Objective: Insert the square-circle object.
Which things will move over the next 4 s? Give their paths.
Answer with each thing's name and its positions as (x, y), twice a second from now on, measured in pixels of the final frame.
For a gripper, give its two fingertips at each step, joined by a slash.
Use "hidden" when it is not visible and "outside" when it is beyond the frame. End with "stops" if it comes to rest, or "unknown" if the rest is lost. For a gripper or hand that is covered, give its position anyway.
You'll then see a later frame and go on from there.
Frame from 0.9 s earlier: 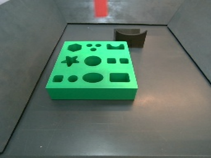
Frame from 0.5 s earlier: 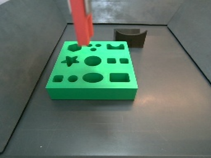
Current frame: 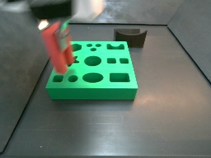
red square-circle peg: (59, 47) (56, 53) (56, 56) (56, 59) (58, 61) (60, 62) (62, 66) (60, 75) (58, 81)
green shape-hole block: (93, 69) (93, 69) (93, 69) (93, 69) (93, 69) (93, 69) (93, 69) (90, 72) (88, 75)
gripper: (63, 48)/(49, 45) (57, 57)/(47, 52) (53, 60)/(49, 52) (49, 63)/(51, 54) (50, 66)/(54, 56) (51, 65)/(56, 56) (54, 69)/(58, 60) (52, 79)/(57, 69) (50, 86)/(55, 76)

